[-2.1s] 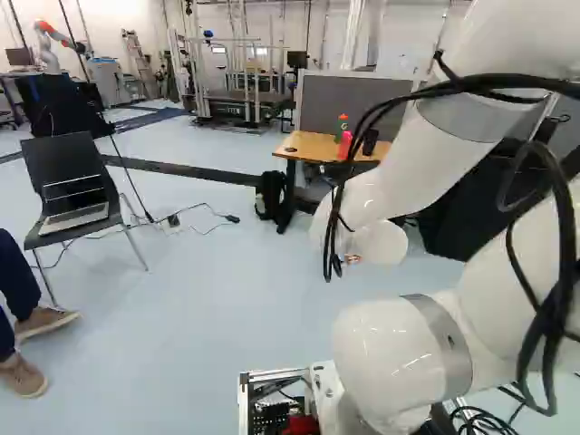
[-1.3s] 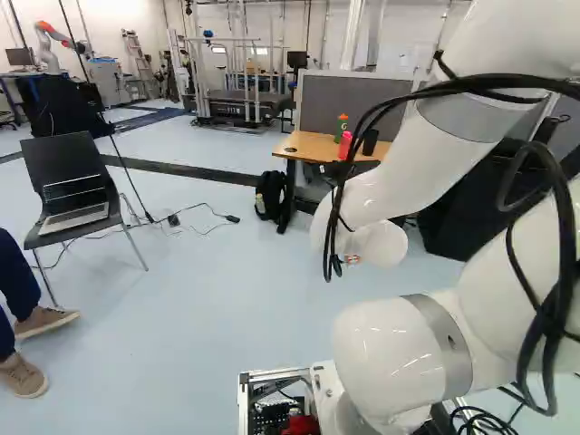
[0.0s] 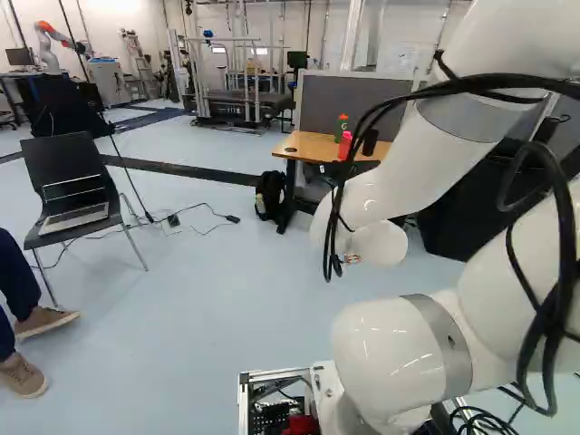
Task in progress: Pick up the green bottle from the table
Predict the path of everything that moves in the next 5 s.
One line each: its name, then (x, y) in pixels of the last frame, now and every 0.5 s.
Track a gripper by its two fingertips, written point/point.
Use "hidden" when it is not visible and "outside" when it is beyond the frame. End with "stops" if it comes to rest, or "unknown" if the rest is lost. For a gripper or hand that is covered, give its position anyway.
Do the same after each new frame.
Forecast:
green bottle with orange cap: (342, 129) (343, 129) (344, 131) (348, 134) (352, 138) (357, 142) (363, 147) (364, 150) (362, 153) (358, 156) (353, 158)

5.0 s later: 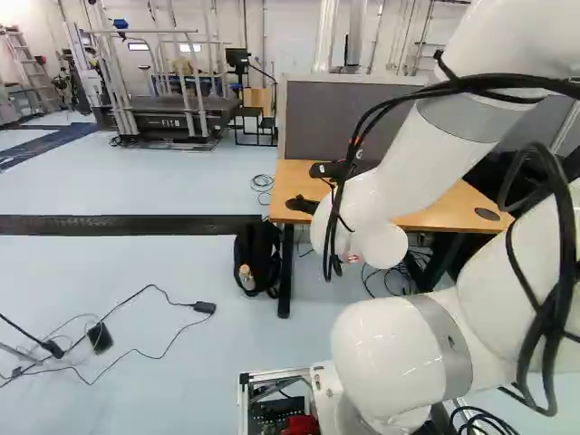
green bottle with orange cap: (353, 158) (344, 161) (336, 163) (327, 166) (324, 168) (323, 169) hidden hidden hidden hidden hidden
robot's right gripper: (300, 197)/(339, 195) (300, 197)/(339, 195) (300, 197)/(339, 195) (300, 197)/(339, 195) (296, 191)/(334, 190) (296, 183)/(332, 185) (299, 176)/(334, 180) (304, 170)/(336, 176) (311, 165)/(342, 174) (315, 161)/(344, 171) (311, 157)/(339, 167)

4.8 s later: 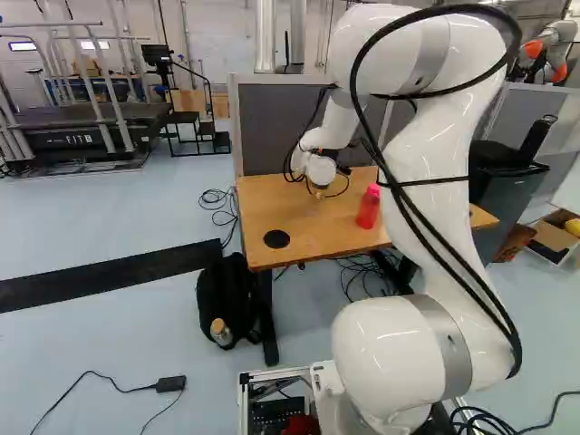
green bottle with orange cap: hidden (323, 169) (322, 168) (322, 168) (321, 166) (319, 163) (318, 160) (318, 160) (320, 170) (320, 184) (321, 197)
robot's right gripper: (313, 158)/(341, 168) (310, 155)/(336, 164) (319, 158)/(326, 160) (321, 159)/(328, 161) (320, 155)/(327, 157) (318, 151)/(326, 153) (316, 146)/(325, 149) (316, 145)/(325, 147) (316, 152)/(325, 154) (316, 166)/(325, 168) (315, 184)/(324, 184)

